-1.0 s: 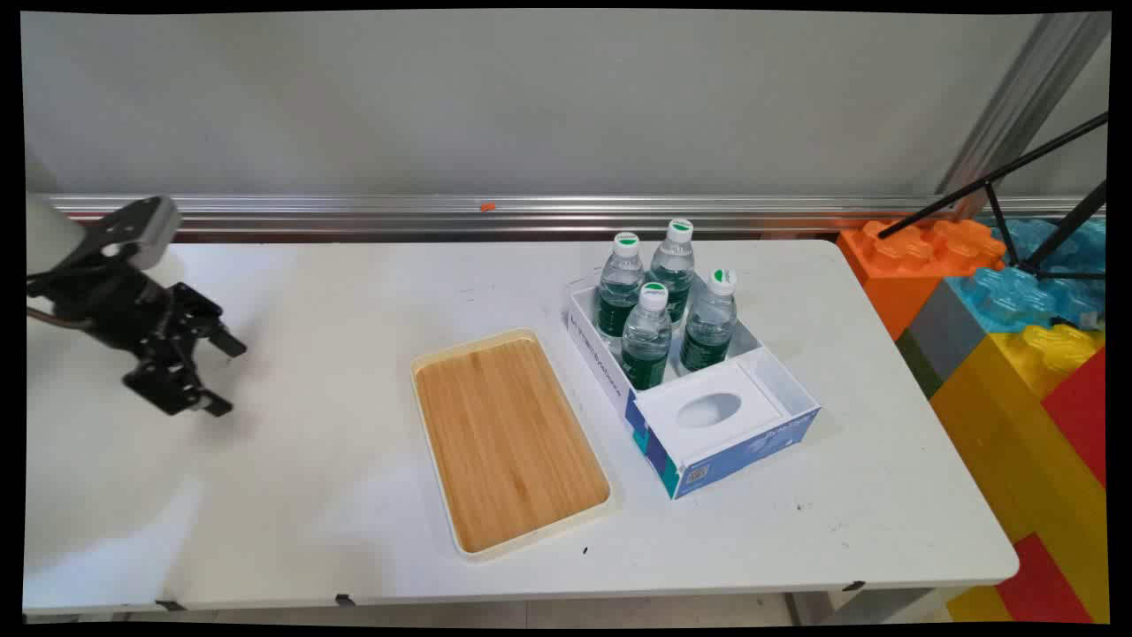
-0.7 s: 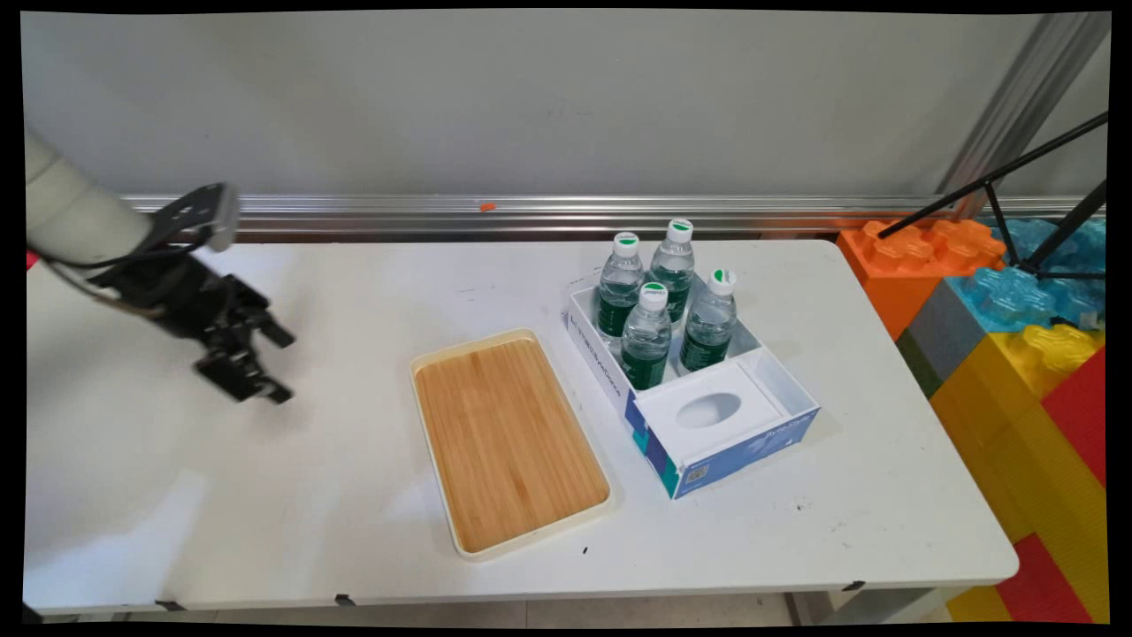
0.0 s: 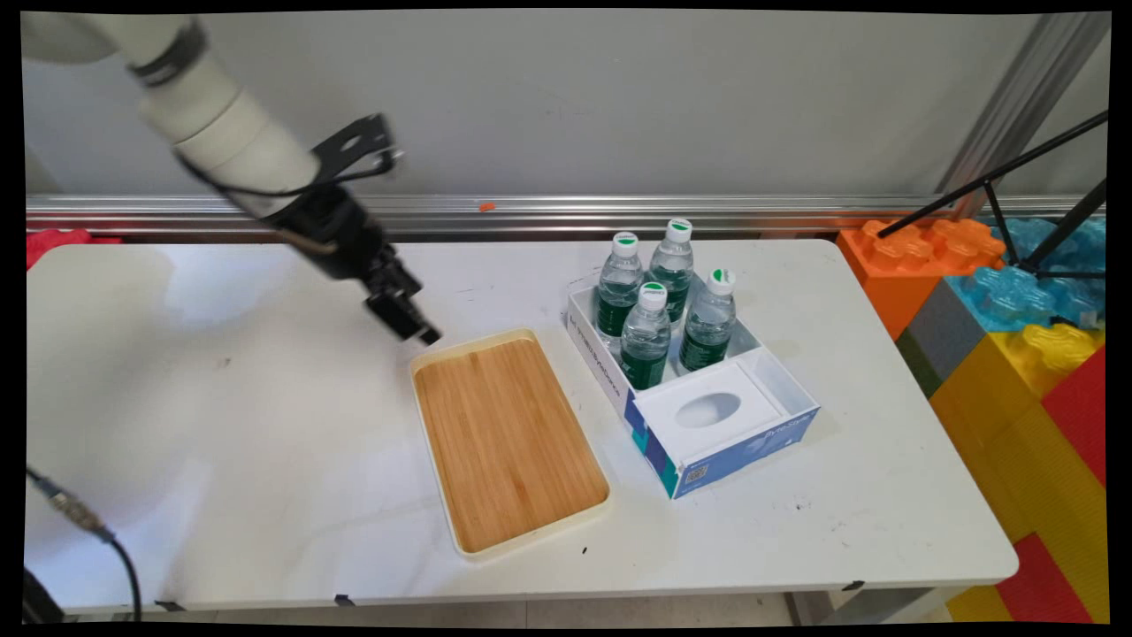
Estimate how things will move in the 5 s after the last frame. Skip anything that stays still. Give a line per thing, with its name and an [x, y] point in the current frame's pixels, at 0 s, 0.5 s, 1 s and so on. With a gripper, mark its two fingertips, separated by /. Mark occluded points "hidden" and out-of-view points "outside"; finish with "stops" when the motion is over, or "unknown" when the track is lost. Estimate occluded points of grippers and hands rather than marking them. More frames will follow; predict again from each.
water bottle with green label: [646, 340] [646, 340] [646, 340] [646, 340] [646, 340] [646, 340] [646, 340] [646, 313] [647, 287] [592, 255] [522, 280]
black robot gripper: [435, 338]/[417, 288] [501, 334]/[481, 285] [568, 329]/[544, 281] [611, 344]/[587, 291] [635, 359]/[612, 306] [652, 362]/[631, 314] [663, 359]/[644, 320] [665, 330]/[645, 294] [667, 301]/[645, 267] [614, 274]/[593, 240] [541, 297]/[527, 264]

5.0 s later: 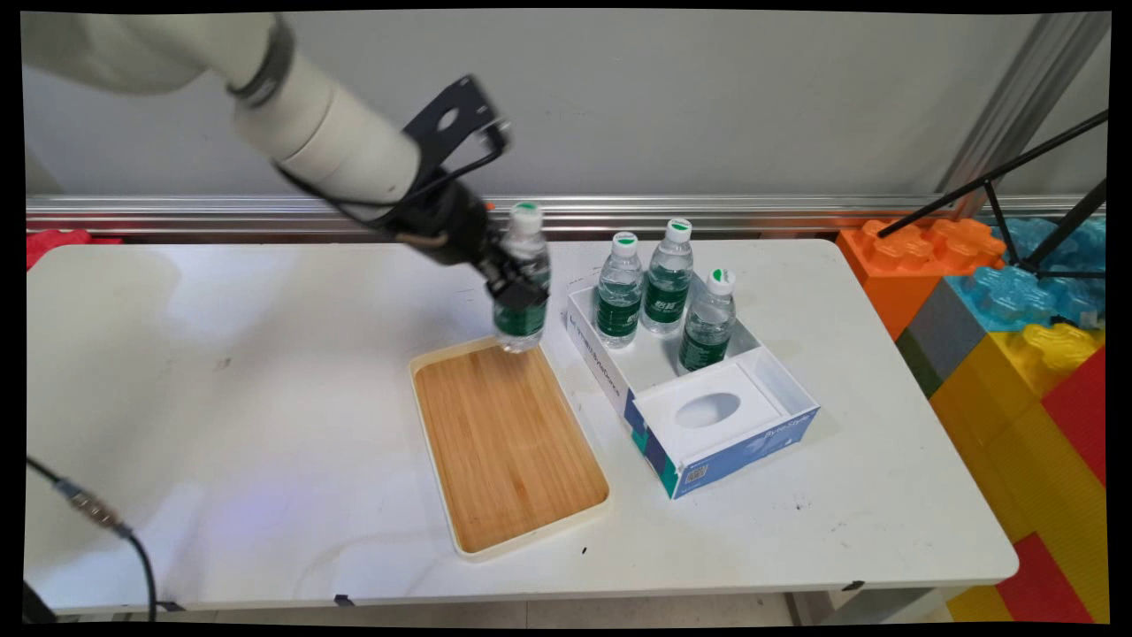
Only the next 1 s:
water bottle with green label: [522, 280] [490, 314] [490, 322]
black robot gripper: [541, 297]/[527, 264] [510, 329]/[494, 294] [506, 335]/[493, 298]

